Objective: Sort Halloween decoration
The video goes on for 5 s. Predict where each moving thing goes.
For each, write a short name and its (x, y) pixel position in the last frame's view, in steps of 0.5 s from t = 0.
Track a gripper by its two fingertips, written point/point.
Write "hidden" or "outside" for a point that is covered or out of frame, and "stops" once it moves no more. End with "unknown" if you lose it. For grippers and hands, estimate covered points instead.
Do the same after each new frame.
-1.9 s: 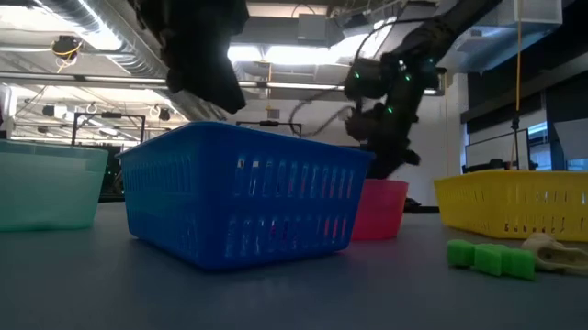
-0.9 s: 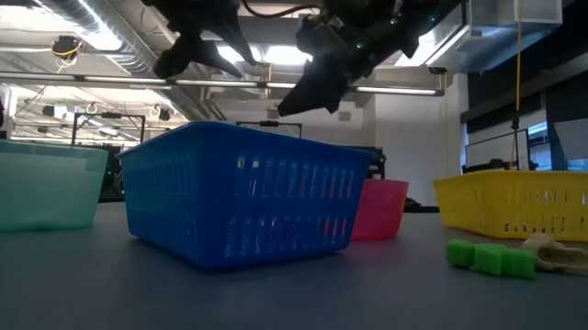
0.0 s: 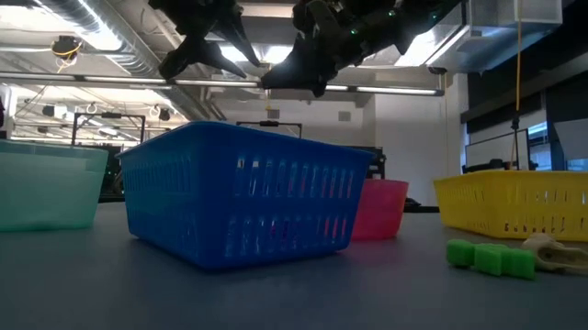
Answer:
robot's left gripper: (248, 78)/(258, 67) (250, 76)/(260, 65) (256, 74)/(266, 63) (262, 78)/(271, 67) (266, 73)/(267, 72) (267, 72)/(267, 72) (266, 58)/(268, 55) (263, 70)/(273, 56) (260, 75)/(271, 62) (197, 36)/(204, 22) (178, 18)/(180, 11)
robot's right gripper: (264, 82)/(264, 83) (260, 72)/(260, 74) (260, 72)/(260, 74) (262, 77)/(262, 78) (262, 77)/(262, 79) (262, 77)/(262, 78) (264, 81)/(264, 82) (264, 77)/(264, 78) (264, 81)/(264, 82) (249, 53)/(249, 55) (140, 24)/(141, 27)

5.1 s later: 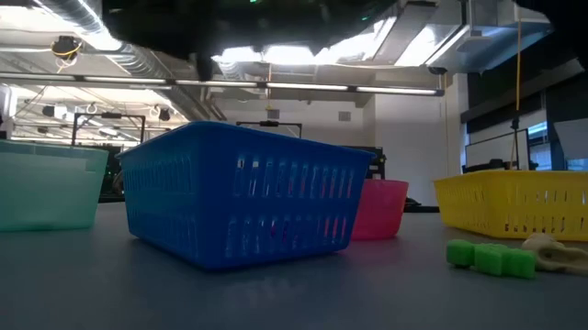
robot's left gripper: (178, 18)/(180, 11) (178, 18)/(181, 12) (179, 18)/(181, 11) (178, 17)/(180, 10) (174, 9)/(175, 2) (190, 45)/(191, 37) (191, 62)/(192, 53) (191, 59)/(191, 50) stops
robot's right gripper: (112, 24)/(114, 27) (74, 96)/(79, 100) (77, 107)/(96, 121) (223, 86)/(225, 93) (309, 110)/(309, 114) (326, 159)/(327, 160) (345, 202)/(346, 199) (343, 214)/(343, 210) (344, 219)/(344, 217) stops

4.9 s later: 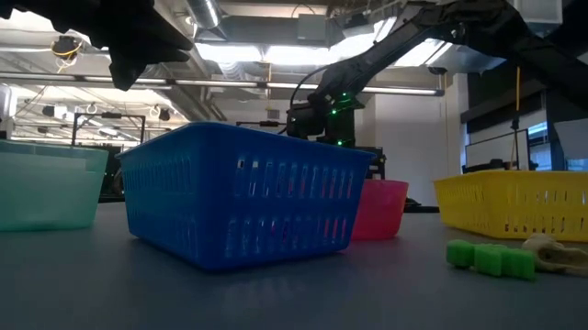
purple toy spider: hidden hidden hidden hidden hidden (423, 83) (475, 113) (517, 138) hidden hidden hidden
robot's left gripper: (190, 57)/(190, 47) (190, 57)/(190, 48) (189, 56)/(188, 46) (189, 55)/(188, 45) (189, 56)/(188, 46) (187, 50)/(185, 39) (191, 37)/(190, 26) (195, 23)/(194, 11) (192, 19)/(190, 5) stops
robot's right gripper: (344, 219)/(344, 218) (345, 218)/(345, 218) (344, 215)/(344, 215) (348, 187)/(348, 187) (368, 132)/(368, 132) (412, 70)/(412, 70) (514, 124)/(514, 124) (511, 132)/(510, 132) (539, 130)/(502, 130) (553, 5)/(509, 53) (568, 69)/(481, 99)

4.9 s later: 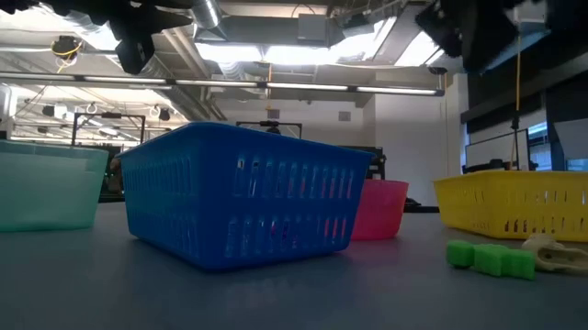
small beige bone piece: (542, 243) (542, 243) (542, 243) (555, 245) (552, 245) (442, 120) (345, 124) hidden hidden hidden hidden
robot's right gripper: (551, 28)/(472, 67) outside/(491, 208) outside/(497, 257) (572, 280)/(530, 271) (561, 273)/(531, 267) (454, 142)/(435, 139) (350, 135)/(343, 132) (342, 141)/(328, 136) (399, 108)/(377, 132) (522, 81)/(462, 115) outside

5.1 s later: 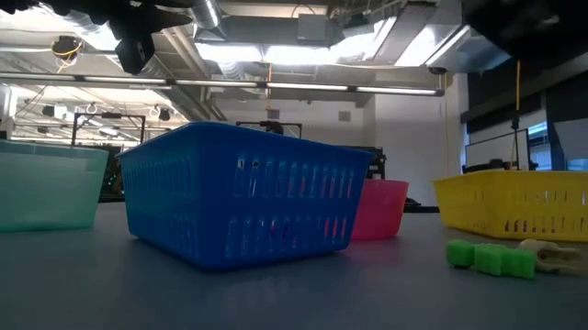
robot's right gripper: outside outside outside outside outside outside outside outside outside outside (566, 150)/(532, 152)

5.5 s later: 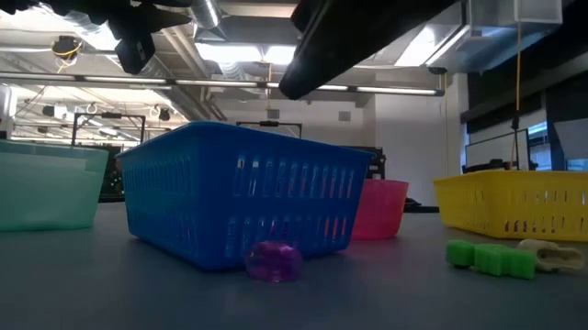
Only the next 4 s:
blue plastic basket: (243, 194) (243, 194) (243, 194) (243, 194) (243, 194) (222, 194) (210, 193) stops
robot's left gripper: (191, 18)/(189, 4) (191, 18)/(189, 4) (186, 11)/outside outside outside outside outside outside outside
robot's right gripper: (297, 87)/(291, 93) (322, 9)/(312, 22) (506, 74)/(478, 92) (405, 93)/(363, 132) (369, 154)/(336, 171) (297, 134)/(286, 159) (343, 112)/(309, 146) (292, 182)/(282, 180) (270, 239)/(268, 220)

